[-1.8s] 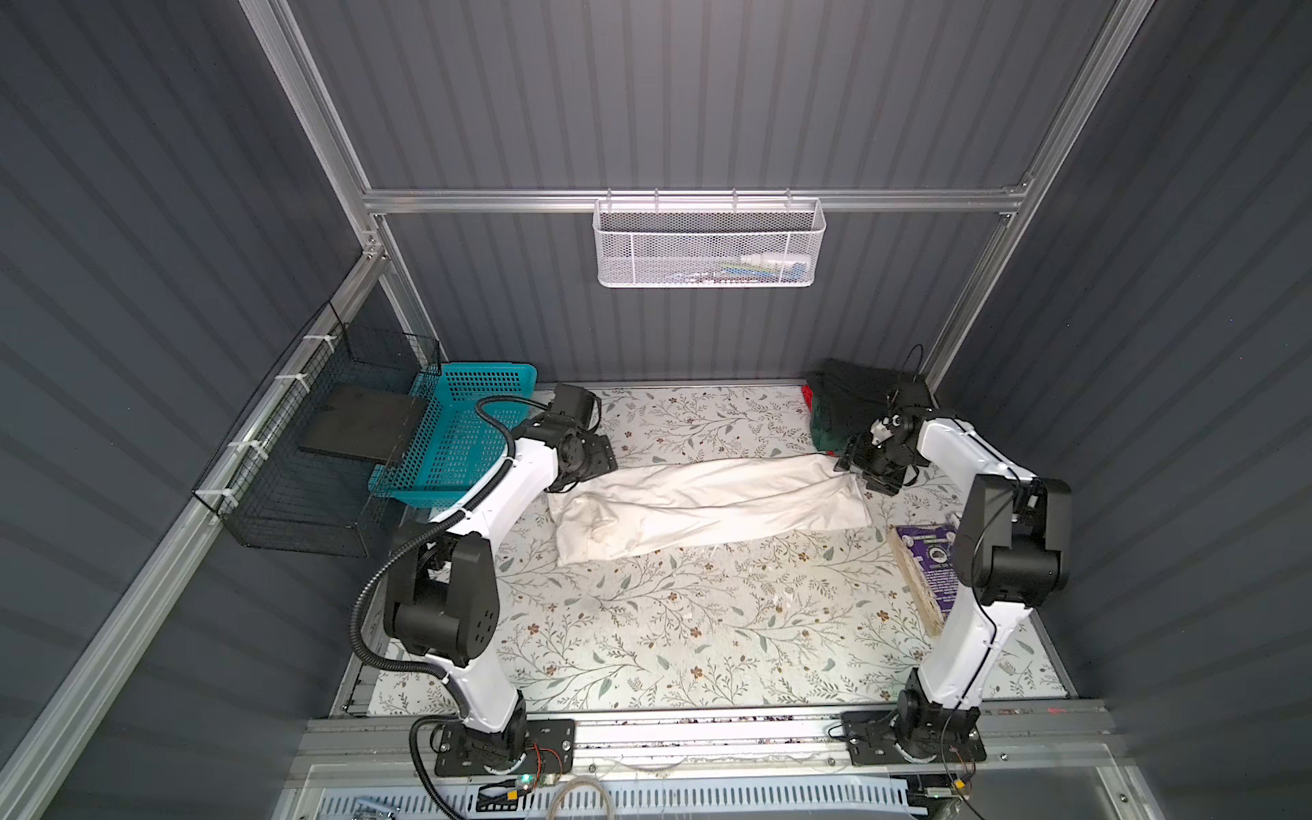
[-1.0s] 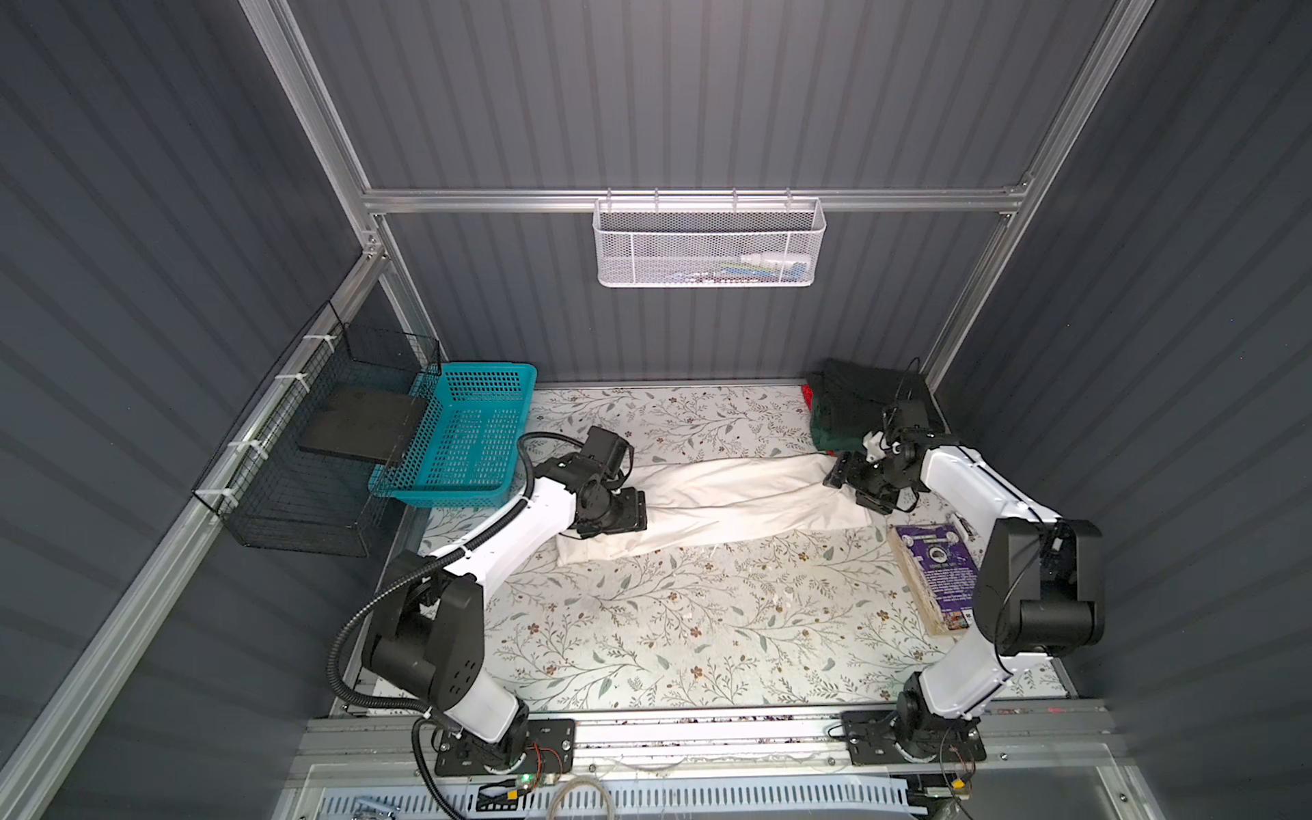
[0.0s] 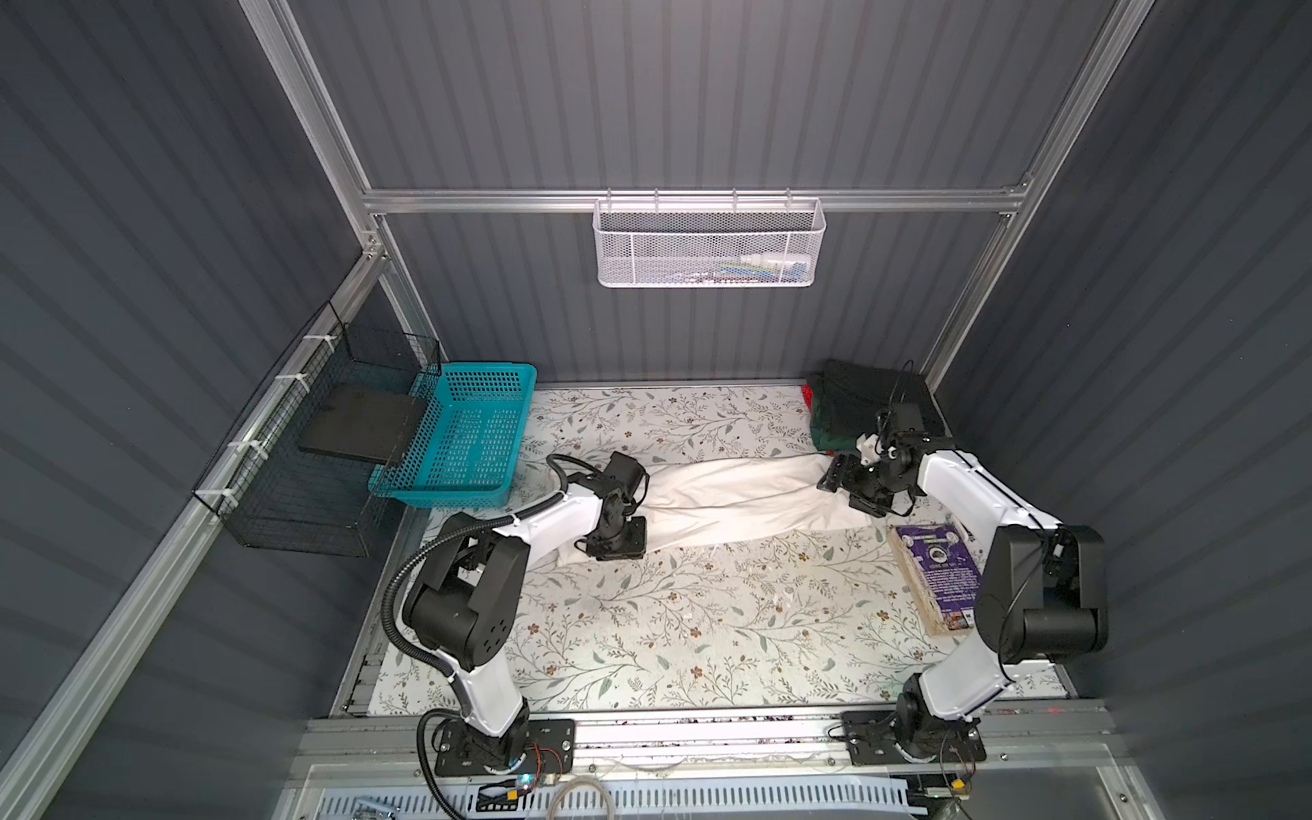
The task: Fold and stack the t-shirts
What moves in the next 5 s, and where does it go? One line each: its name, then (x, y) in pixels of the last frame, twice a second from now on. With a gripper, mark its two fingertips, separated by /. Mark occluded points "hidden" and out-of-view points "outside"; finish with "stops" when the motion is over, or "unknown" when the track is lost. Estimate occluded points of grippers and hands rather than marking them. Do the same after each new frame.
left gripper: (640, 556)/(640, 533) (640, 543)/(644, 522) (640, 529)/(649, 511) (644, 507)/(656, 492) (646, 490)/(658, 476) (631, 481)/(643, 469) (609, 485)/(621, 473) stops

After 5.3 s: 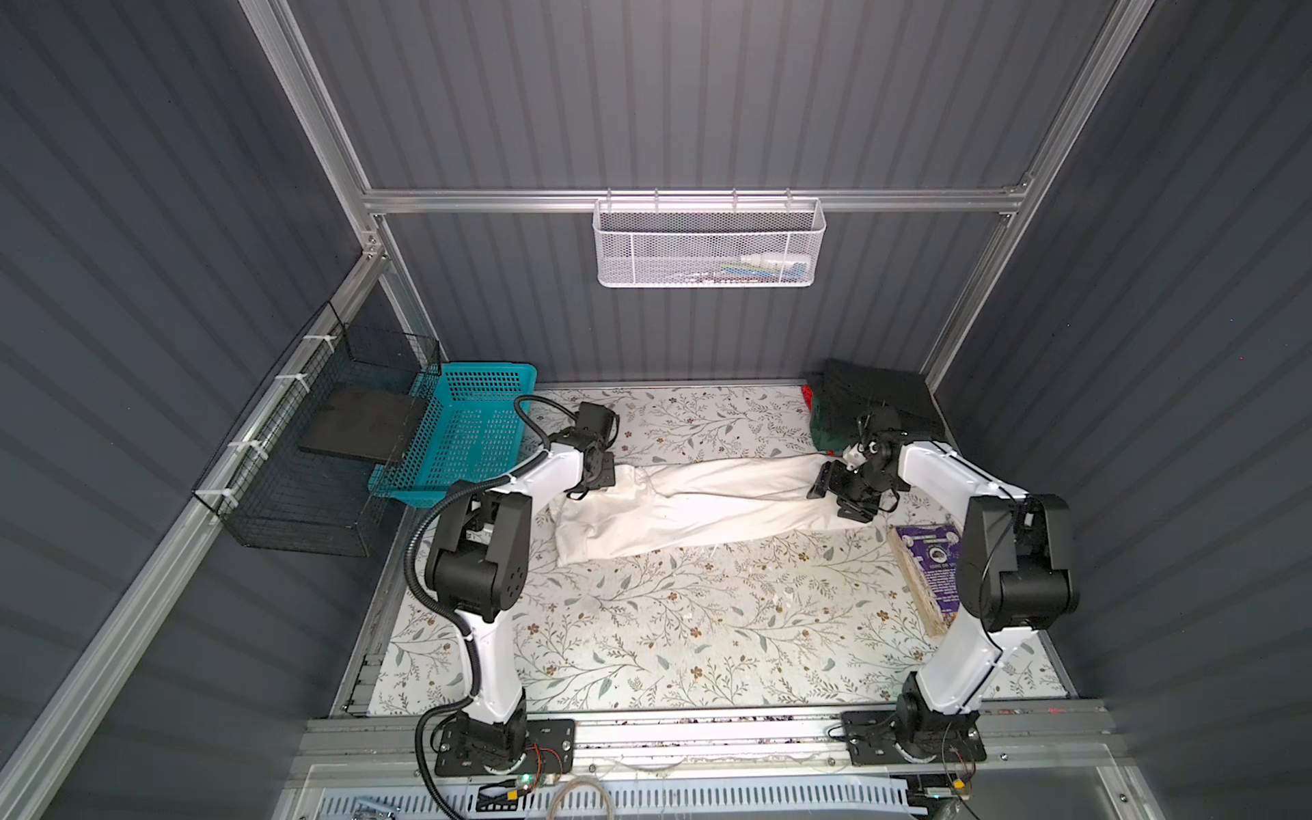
left gripper: (601, 488)/(613, 480) (583, 496)/(596, 485) (578, 491)/(591, 481) (580, 486)/(592, 476) (584, 491)/(596, 480) (605, 505)/(614, 490) (625, 519)/(631, 500) (618, 512)/(627, 498) (615, 491)/(625, 478) (624, 458)/(633, 444) (631, 445)/(640, 428)
right gripper: (808, 494)/(838, 515) (810, 492)/(840, 513) (817, 483)/(845, 501) (825, 476)/(847, 490) (829, 455)/(848, 467) (813, 466)/(833, 477) (797, 478)/(818, 486) (793, 486)/(812, 494) (785, 496)/(803, 504) (759, 514)/(776, 521) (734, 535)/(749, 542)

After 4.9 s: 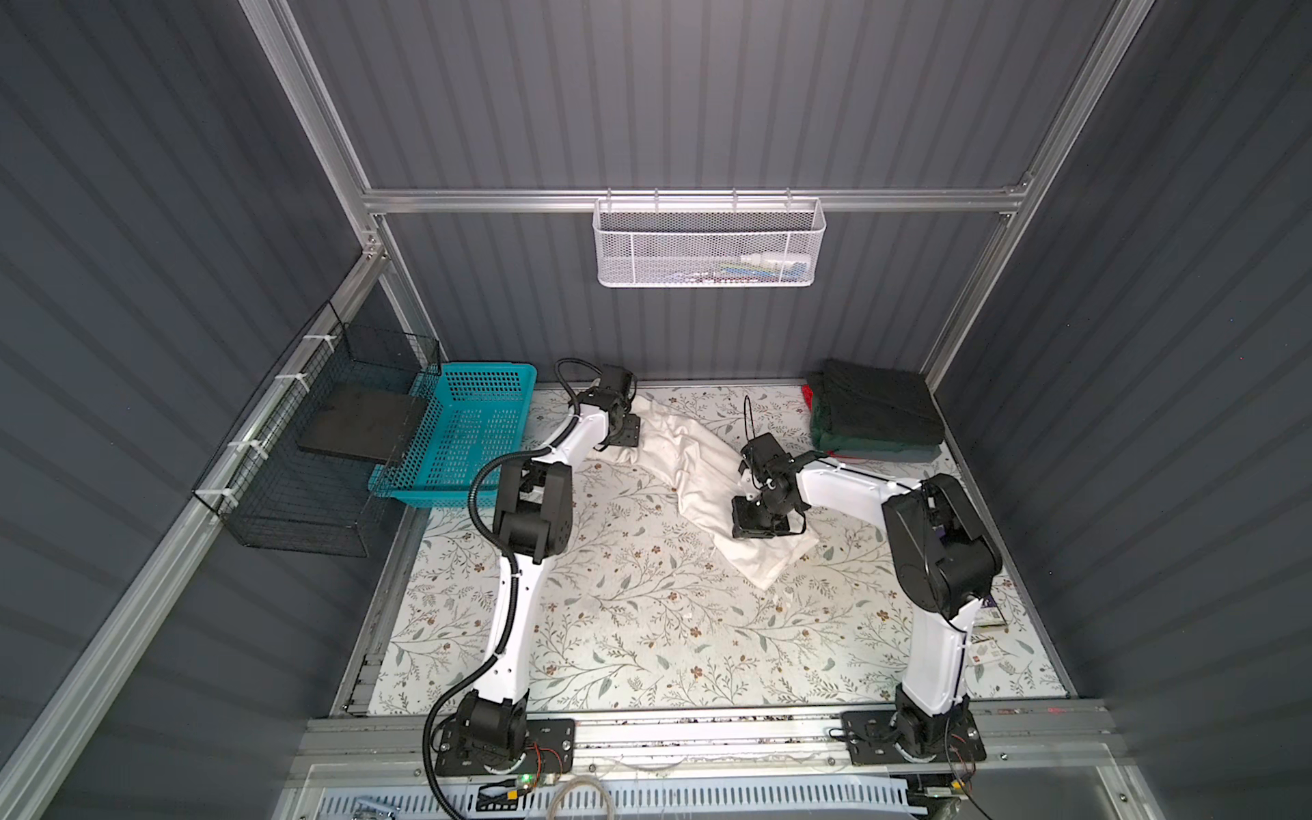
white t-shirt: (711, 488) (705, 496) (701, 502) (703, 509) (703, 512) (703, 512) (703, 512) (706, 516) (722, 531) stops
left gripper: (631, 447)/(640, 430) (631, 437)/(640, 420) (627, 428)/(636, 412) (614, 437)/(620, 422) (599, 440)/(604, 426) (598, 437)/(602, 423) (601, 430)/(603, 414) (602, 420)/(601, 400) (601, 407)/(594, 378) (601, 447)/(590, 417) (602, 466)/(591, 435)
right gripper: (734, 531)/(750, 537) (732, 553)/(746, 560) (734, 562)/(748, 570) (741, 584)/(755, 590) (745, 592)/(760, 598) (748, 594)/(762, 600) (748, 594)/(763, 601) (752, 595)/(767, 601) (760, 583)/(778, 587) (721, 508)/(739, 513) (690, 480)/(709, 486)

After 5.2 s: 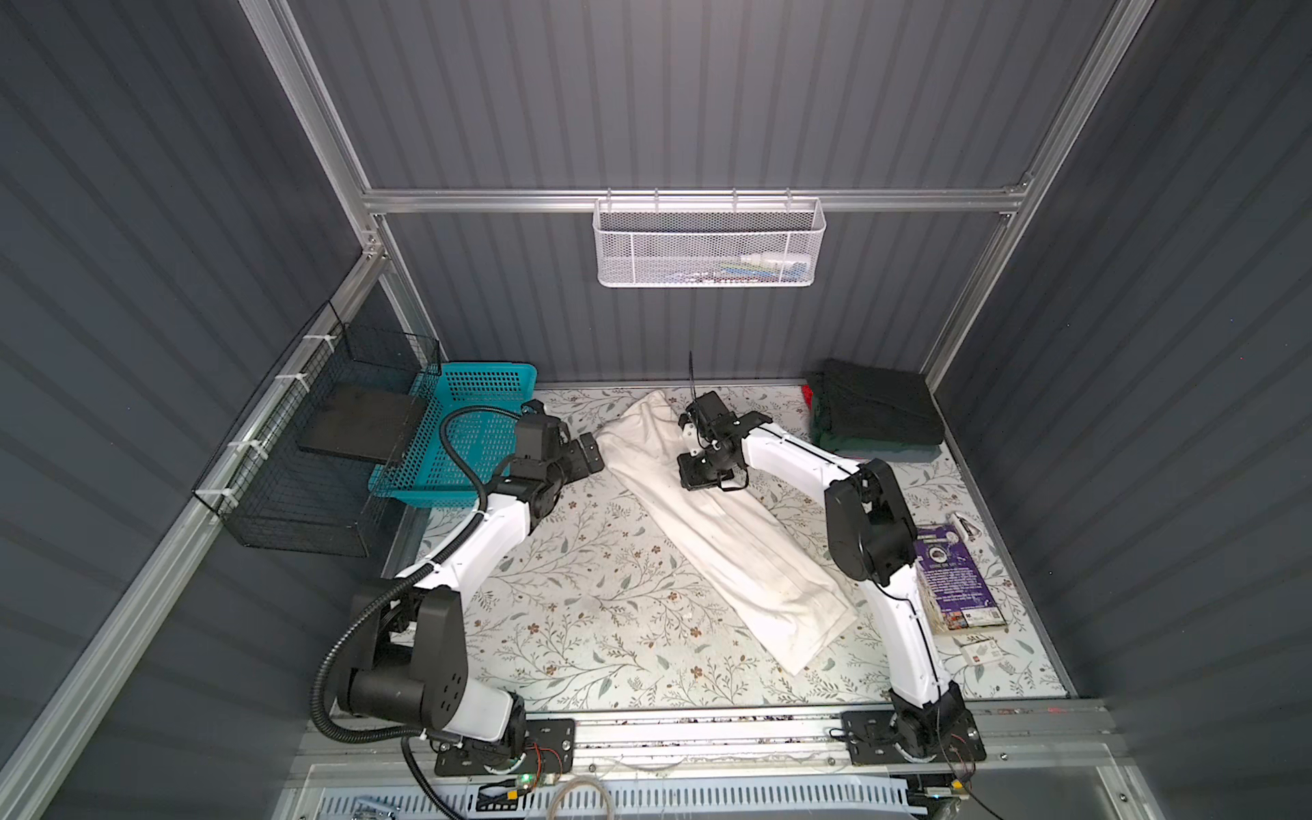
white t-shirt: (722, 531) (722, 531) (727, 531) (741, 531) (755, 533) (770, 536) (773, 537) (773, 537) (771, 536) (769, 535) (726, 520)
left gripper: (603, 467)/(592, 437) (607, 471)/(597, 441) (612, 474)/(601, 441) (621, 477)/(613, 445) (636, 476)/(629, 445) (654, 474)/(648, 441) (703, 486)/(701, 457) (725, 513)/(725, 486) (728, 527)/(729, 502) (726, 537)/(728, 514) (687, 516)/(689, 493)
right gripper: (681, 482)/(699, 488) (676, 478)/(695, 484) (717, 466)/(733, 474) (741, 470)/(757, 477) (763, 477)/(780, 484) (785, 486)/(801, 496) (787, 474)/(806, 486) (797, 484)/(816, 496) (800, 487)/(818, 501) (800, 490)/(818, 504) (786, 494)/(802, 510)

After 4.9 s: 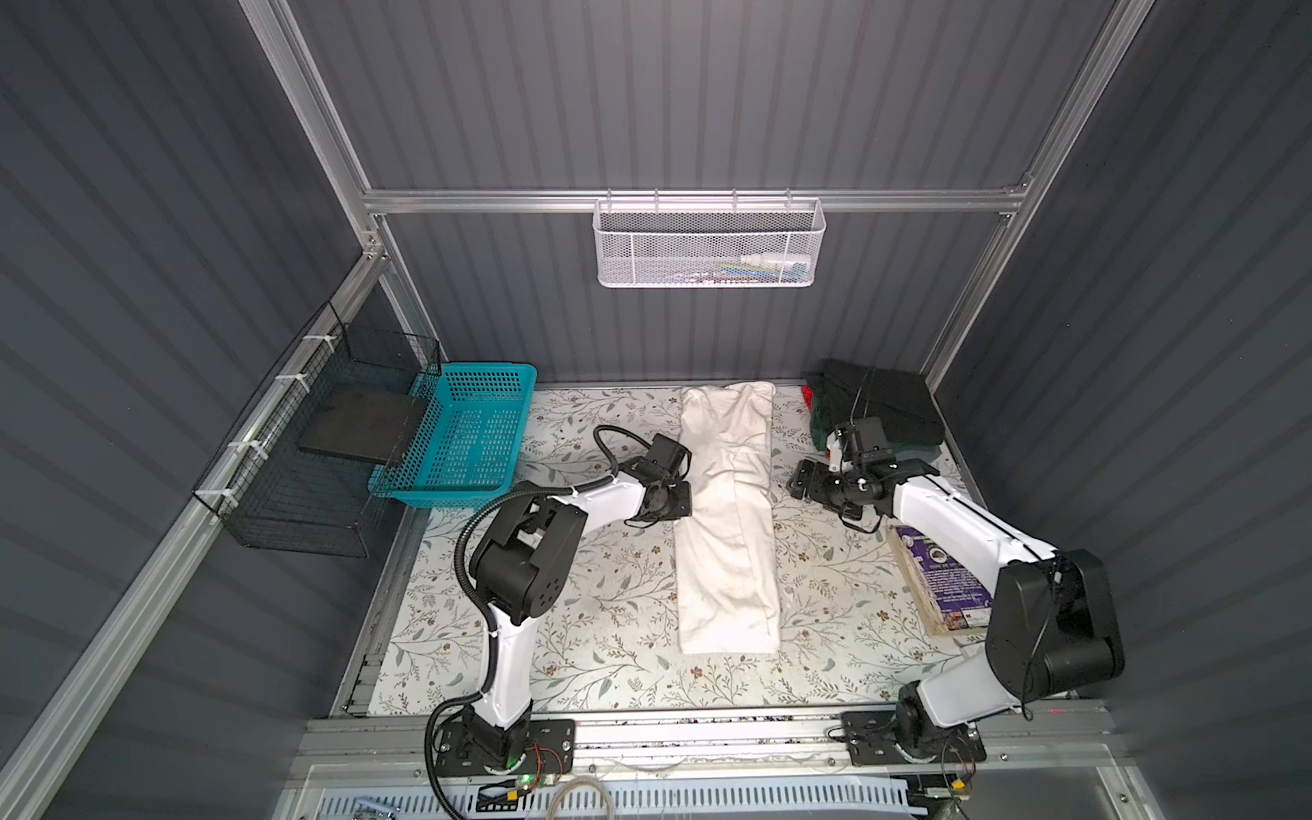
left gripper: (687, 515)/(689, 494) (689, 521)/(689, 490) (664, 545)/(664, 510) (666, 572)/(667, 540) (668, 599)/(670, 569) (670, 625)/(672, 599) (674, 629)/(676, 605) (678, 636)/(680, 615) (675, 639)/(679, 624) stops
right gripper: (789, 486)/(806, 502) (771, 525)/(789, 539) (752, 582)/(771, 597) (750, 599)/(767, 614) (748, 616)/(764, 631) (746, 633)/(761, 648) (750, 638)/(763, 652) stops

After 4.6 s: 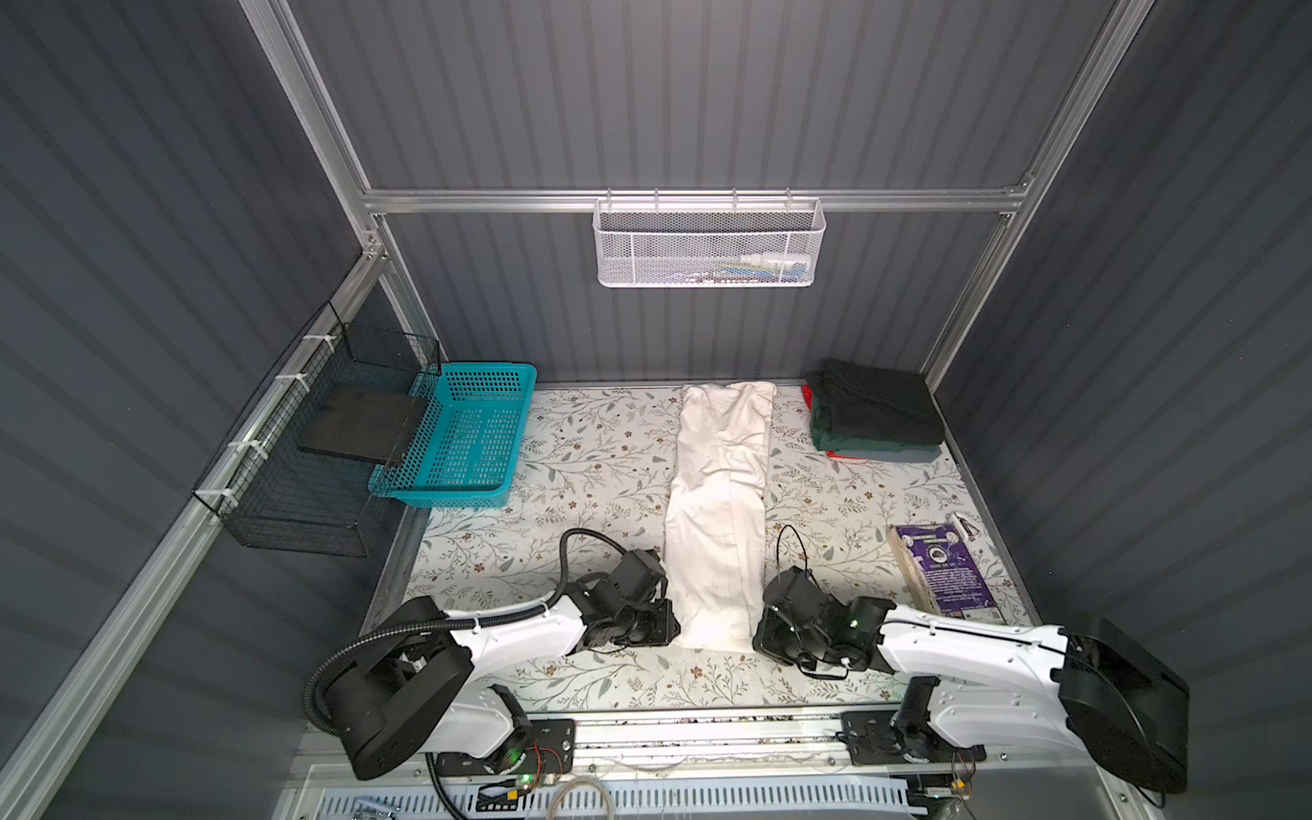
white t-shirt: (718, 519) (718, 519) (718, 519) (718, 519) (718, 519) (719, 520) (722, 507) (724, 486) (724, 479) stops
left gripper: (674, 640)/(679, 625) (666, 641)/(671, 628) (664, 641)/(670, 629) (665, 640)/(671, 627) (669, 640)/(673, 625) (670, 640)/(674, 627) (677, 613)/(681, 600) (681, 560)/(686, 548) (689, 518)/(694, 509) (689, 490)/(696, 482) (692, 481)/(700, 475)
right gripper: (752, 642)/(763, 652) (758, 642)/(767, 652) (758, 642)/(767, 652) (758, 642)/(767, 652) (758, 641)/(766, 651) (755, 637)/(764, 647) (763, 612)/(770, 622) (771, 570)/(778, 580) (766, 526)/(775, 536) (761, 495)/(771, 505) (761, 487)/(772, 499)

